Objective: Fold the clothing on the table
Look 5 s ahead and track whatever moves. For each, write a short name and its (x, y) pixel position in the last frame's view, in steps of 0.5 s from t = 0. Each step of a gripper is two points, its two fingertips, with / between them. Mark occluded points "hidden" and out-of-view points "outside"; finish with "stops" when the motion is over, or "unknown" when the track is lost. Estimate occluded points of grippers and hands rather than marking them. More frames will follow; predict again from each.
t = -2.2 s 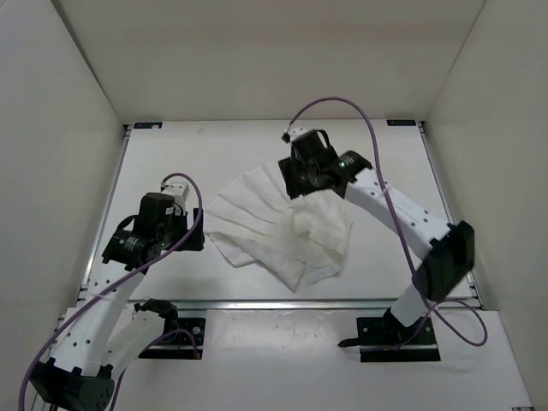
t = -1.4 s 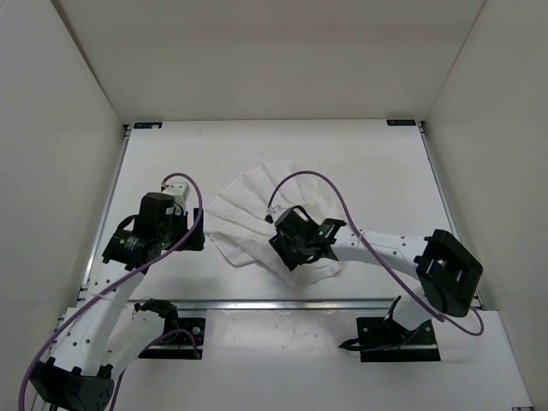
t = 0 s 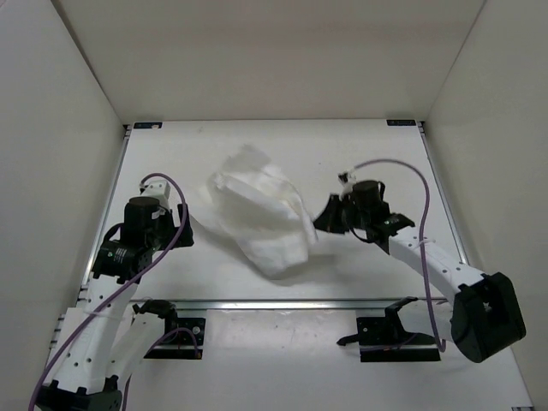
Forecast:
white pleated skirt: (258, 212) (261, 220) (263, 228) (267, 226) (272, 215) (262, 198) (259, 173) (274, 182) (278, 202) (275, 194) (272, 186)
robot's left gripper: (161, 230)/(193, 227) (222, 260)/(241, 260) (237, 280)/(253, 275) (250, 260)/(258, 258) (228, 200)/(228, 200) (221, 217)/(221, 217) (215, 105)/(215, 105) (222, 242)/(236, 233) (226, 252)/(242, 247) (234, 252)/(239, 250) (228, 139)/(228, 139)
robot's right gripper: (310, 227)/(310, 227) (316, 264)/(316, 264) (313, 259)/(313, 259) (313, 258)/(313, 258) (332, 226)/(332, 226) (331, 229)/(331, 229) (326, 135)/(327, 135) (324, 251)/(325, 252) (323, 248)/(330, 250) (326, 257)/(326, 257) (326, 159)/(327, 159)

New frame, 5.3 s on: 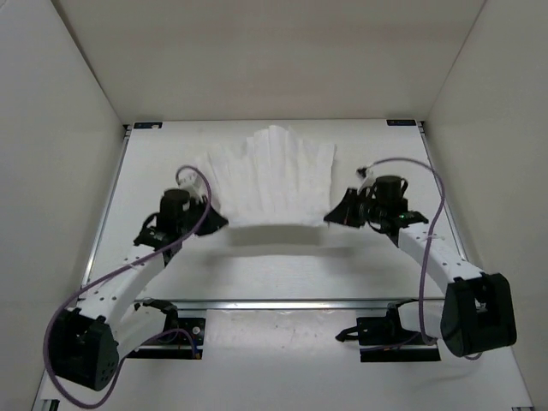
white pleated skirt: (270, 181) (272, 226) (274, 237) (277, 230) (278, 227) (280, 224) (282, 218) (286, 210) stops
robot's left gripper: (228, 221)/(228, 221) (226, 260)/(226, 260) (221, 266)/(221, 266) (225, 225)/(225, 225) (227, 216)/(227, 216) (228, 230)/(228, 230) (229, 199)/(233, 194) (223, 195)/(233, 184) (211, 244)/(226, 233) (220, 233)/(232, 226) (239, 231)/(239, 231)
robot's right gripper: (325, 220)/(325, 220) (328, 265)/(328, 265) (332, 287)/(332, 287) (334, 233)/(334, 233) (341, 221)/(341, 221) (342, 237)/(342, 237) (332, 194)/(333, 196) (336, 186)/(349, 196) (339, 229)/(355, 240) (333, 220)/(342, 227) (345, 202)/(345, 202)

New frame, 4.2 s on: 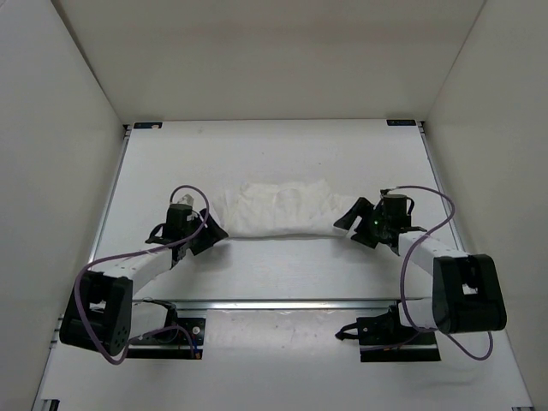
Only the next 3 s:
white pleated skirt: (286, 210) (288, 208) (283, 205) (270, 205) (264, 209) (262, 208) (258, 202)
robot's left gripper: (211, 244)/(227, 234) (227, 231)/(227, 231) (242, 231)/(242, 231) (241, 228)/(241, 228) (235, 230)/(242, 225) (218, 223)/(227, 215) (212, 221)/(224, 212)
robot's right gripper: (336, 225)/(350, 236) (339, 227)/(339, 227) (326, 181)/(326, 181) (255, 206)/(255, 206) (240, 229)/(249, 226) (262, 186)/(262, 186) (246, 220)/(246, 220)

